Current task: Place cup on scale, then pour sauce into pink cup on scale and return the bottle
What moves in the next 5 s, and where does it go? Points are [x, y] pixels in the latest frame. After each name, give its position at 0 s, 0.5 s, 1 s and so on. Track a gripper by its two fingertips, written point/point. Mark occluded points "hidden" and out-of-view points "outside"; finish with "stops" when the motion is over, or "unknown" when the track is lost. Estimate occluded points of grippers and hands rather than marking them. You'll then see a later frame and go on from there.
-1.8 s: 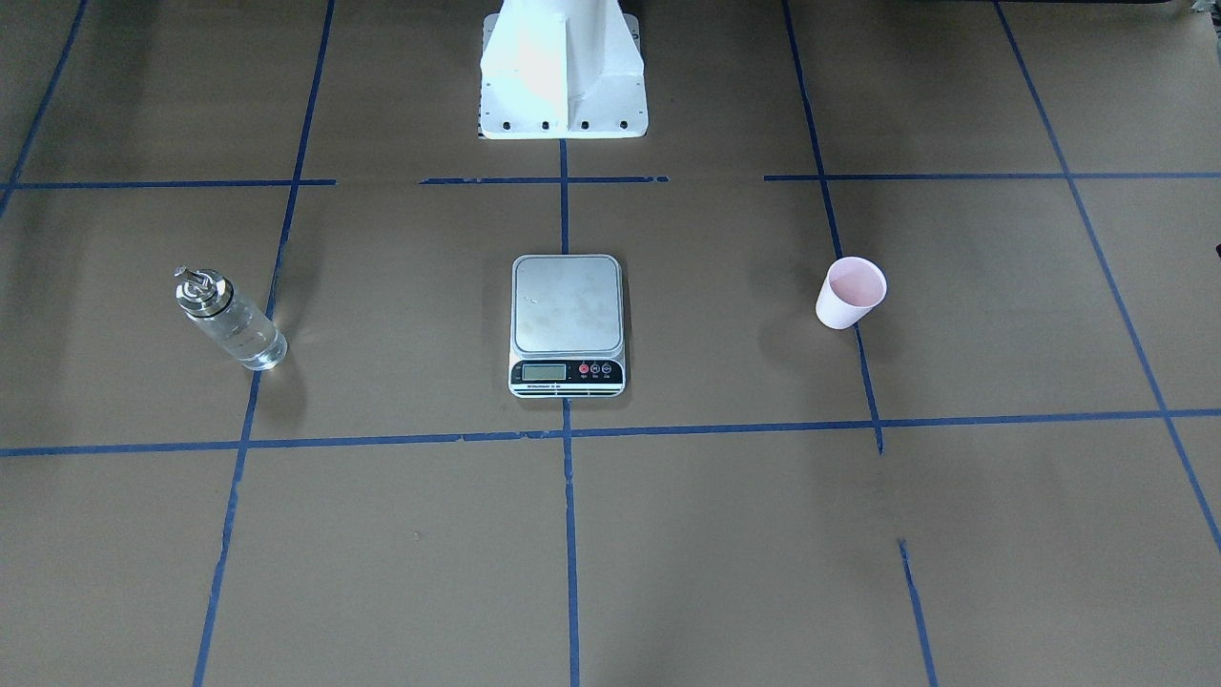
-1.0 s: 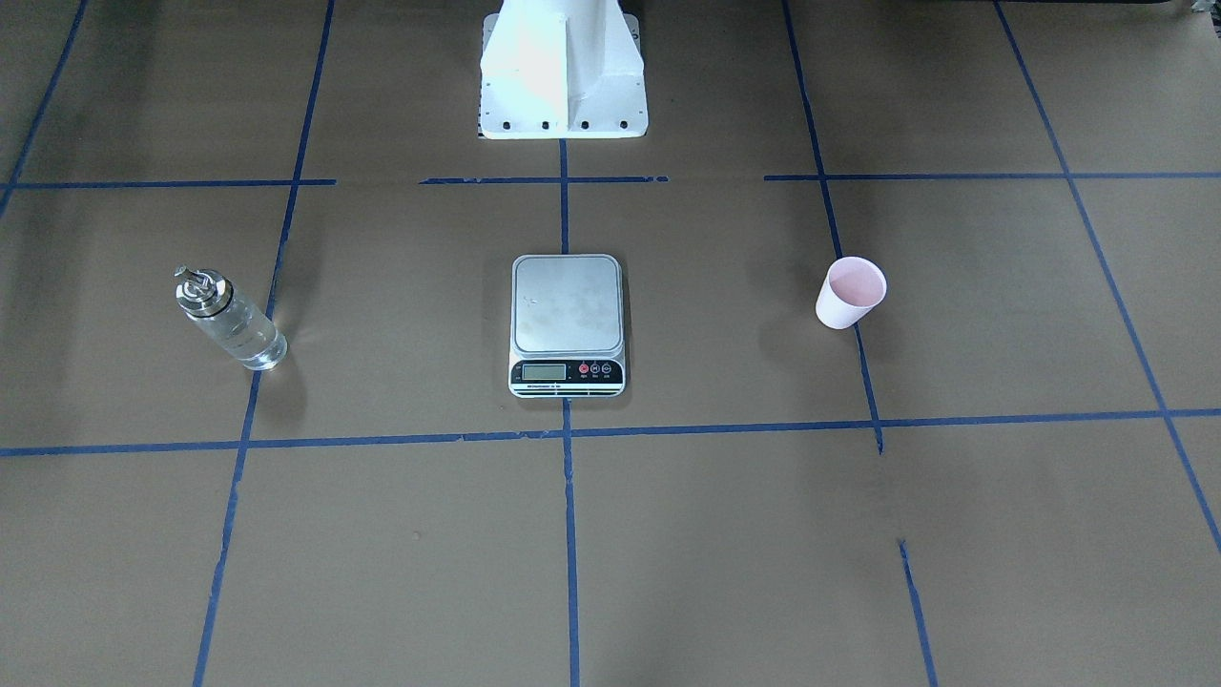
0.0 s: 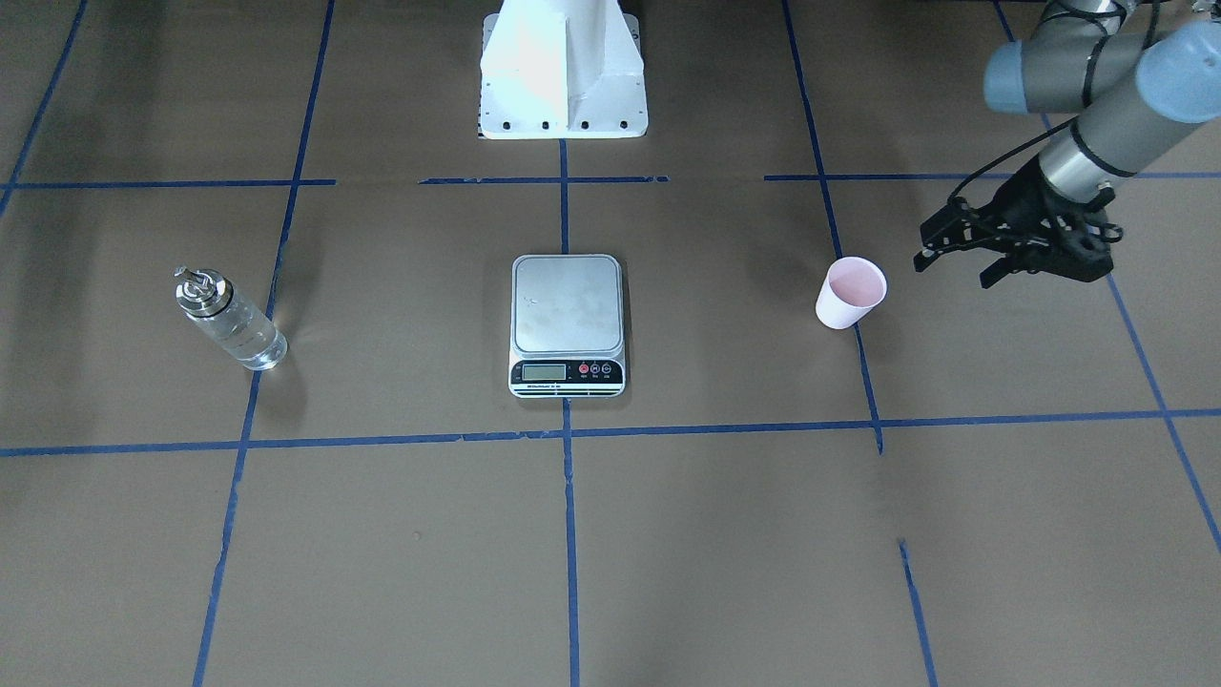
pink cup: [849, 294] [846, 290] [843, 286] [840, 283] [715, 273] [594, 264] [580, 270] [567, 275] stops
robot's left gripper: [973, 283]/[911, 268] [925, 292]/[863, 281] [902, 294]/[852, 285] [861, 286]/[859, 285] [714, 263]/[712, 263] [618, 266]/[616, 265] [598, 277]/[596, 277] [591, 271]/[589, 271] [591, 271]/[589, 272] [594, 270]/[582, 270] [610, 246]/[561, 244]

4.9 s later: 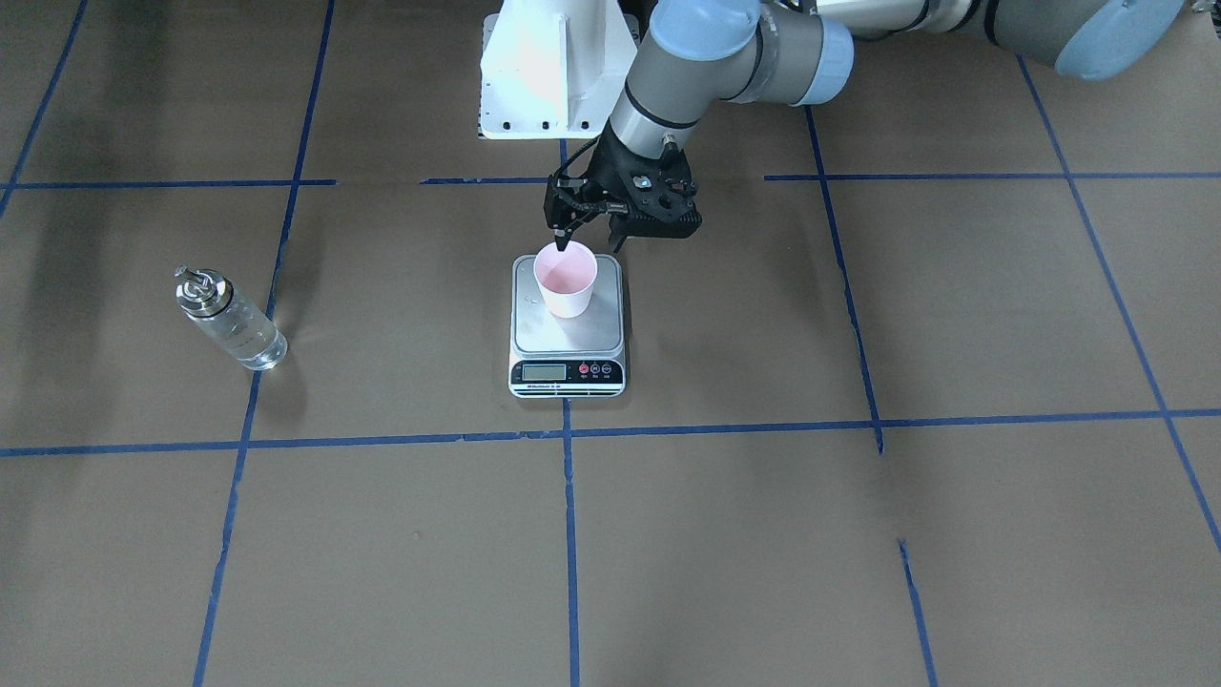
robot's left gripper: [608, 250]/[559, 248] [633, 240]/[582, 236] [641, 243]/[590, 239] stops
robot's right gripper: outside [66, 302]/[3, 337] [166, 257]/[116, 293] [291, 246]/[242, 277] [279, 269]/[221, 290] [256, 288]/[190, 303] [255, 293]/[186, 305] [268, 303]/[196, 313] [271, 310]/[199, 319] [273, 323]/[203, 330] [274, 329]/[206, 335]

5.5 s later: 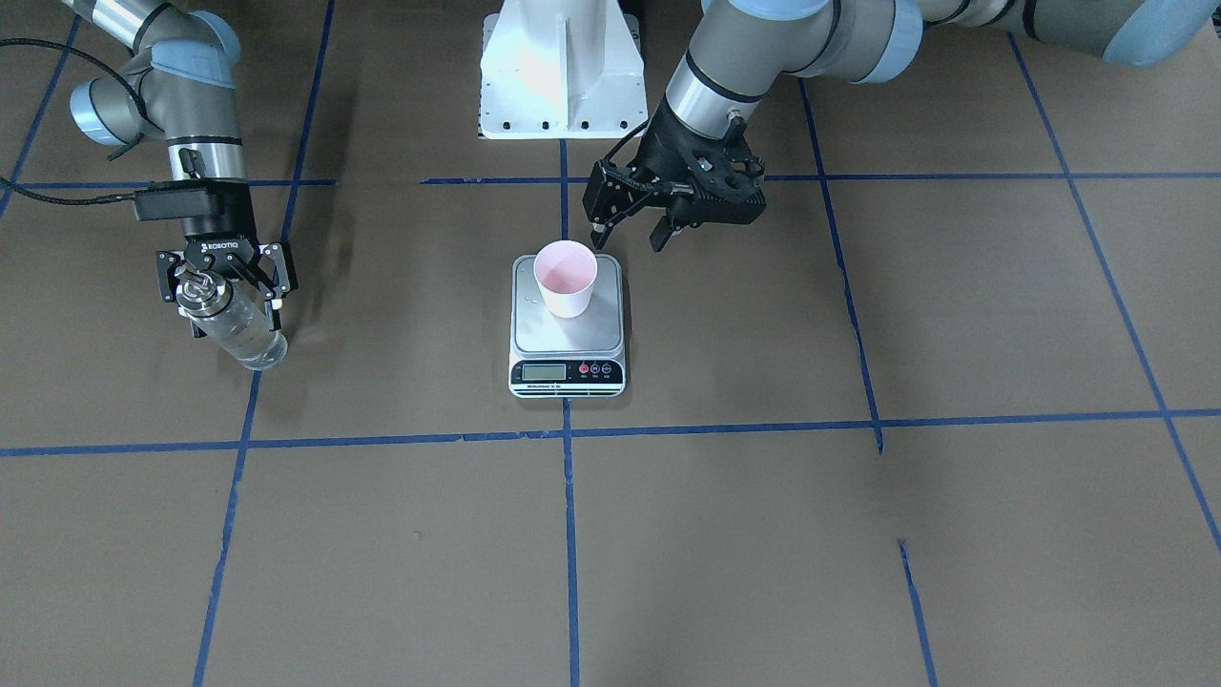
clear glass bottle with metal spout: [233, 321] [241, 323] [250, 325] [290, 325] [353, 312] [396, 277] [416, 255] [419, 250] [422, 245] [424, 254] [426, 263]
robot's left gripper: [649, 248]/[595, 245] [649, 247]/[594, 244] [649, 245]/[594, 242] [689, 231]/[635, 225] [746, 226]/[693, 221] stops
robot's right gripper: [273, 331]/[205, 337] [269, 336]/[209, 341] [276, 338]/[220, 343] [325, 351]/[264, 351] [384, 334]/[325, 327] [420, 304]/[367, 293] [444, 272]/[390, 264] [442, 270]/[390, 262] [443, 264]/[401, 254] [445, 278]/[414, 264] [443, 288]/[418, 274]

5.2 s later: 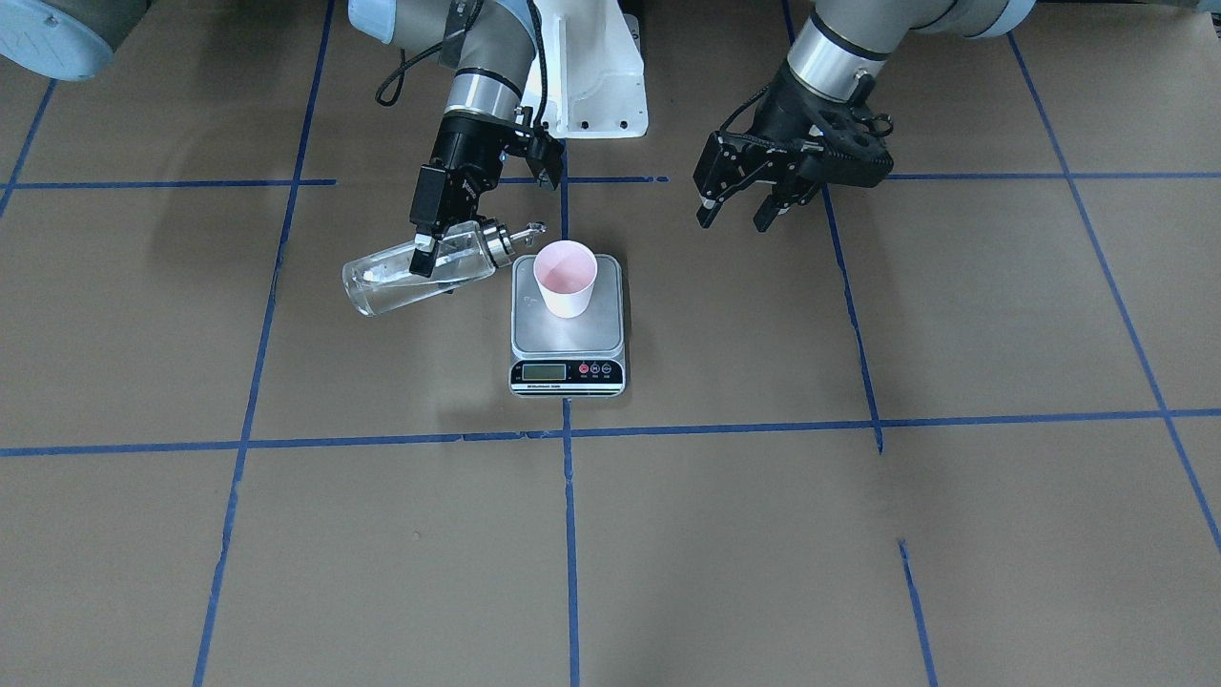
clear glass bottle with metal spout: [427, 267] [431, 276] [433, 283] [432, 284] [430, 284] [427, 284] [424, 284] [426, 276] [430, 263] [388, 272] [331, 288]
robot's right gripper: [441, 291]/[421, 276] [442, 298]/[429, 284] [444, 306]/[435, 292] [441, 308]/[436, 293] [437, 308]/[435, 292] [431, 309]/[431, 293] [429, 309]/[428, 293] [424, 306]/[404, 288] [447, 284]/[403, 272] [439, 278]/[385, 280] [388, 290]/[337, 294]

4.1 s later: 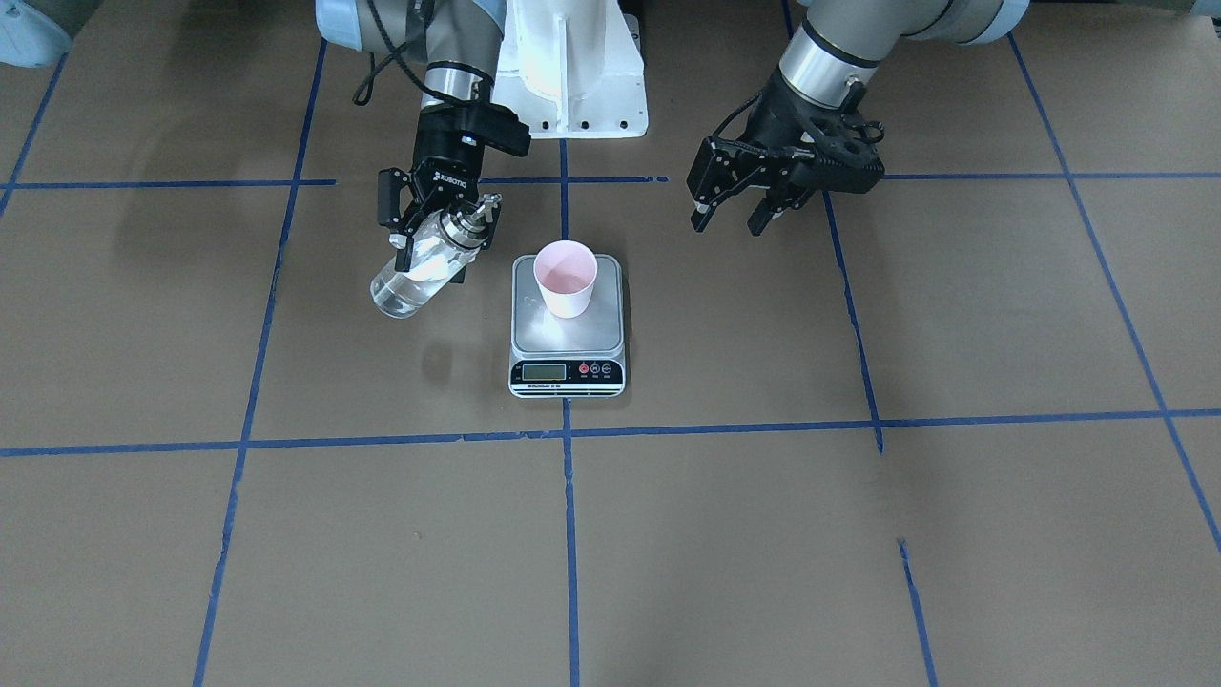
clear glass bottle with metal spout: [431, 260] [374, 276] [317, 292] [281, 301] [265, 304] stops
robot's left gripper: [748, 232]/[695, 228] [748, 232]/[695, 228] [747, 232]/[694, 228] [746, 232]/[694, 228] [747, 232]/[694, 228] [757, 236]/[704, 233] [781, 239]/[727, 235] stops
robot's right gripper: [453, 282]/[405, 273] [430, 277]/[377, 281] [363, 301]/[313, 303] [296, 324]/[245, 321] [277, 325]/[226, 322] [279, 326]/[228, 322] [279, 327]/[228, 324] [281, 330]/[231, 326] [294, 324]/[229, 320] [305, 307]/[235, 303] [297, 266]/[228, 265]

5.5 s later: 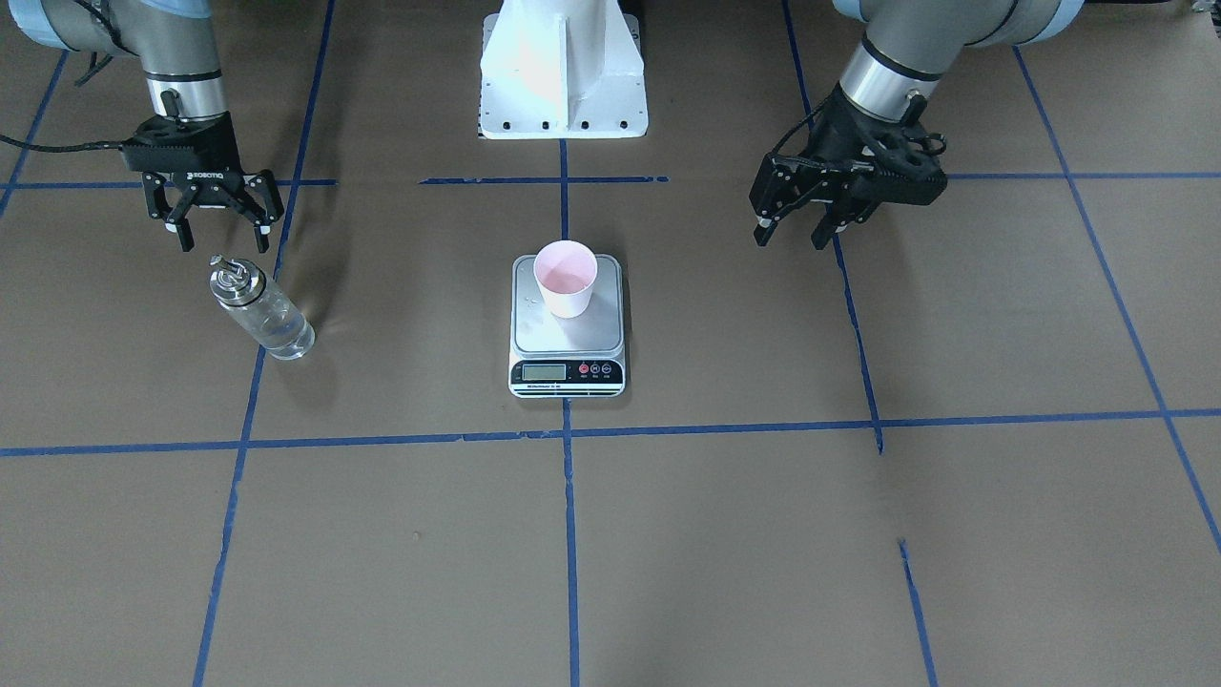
robot's left gripper: [813, 247]/[760, 243] [913, 268]/[855, 261] [1066, 299]/[996, 288] outside/[1147, 317] outside outside outside outside stops
robot's right gripper: [262, 251]/[192, 250] [188, 271]/[111, 271] [54, 315]/outside outside outside outside outside outside stops

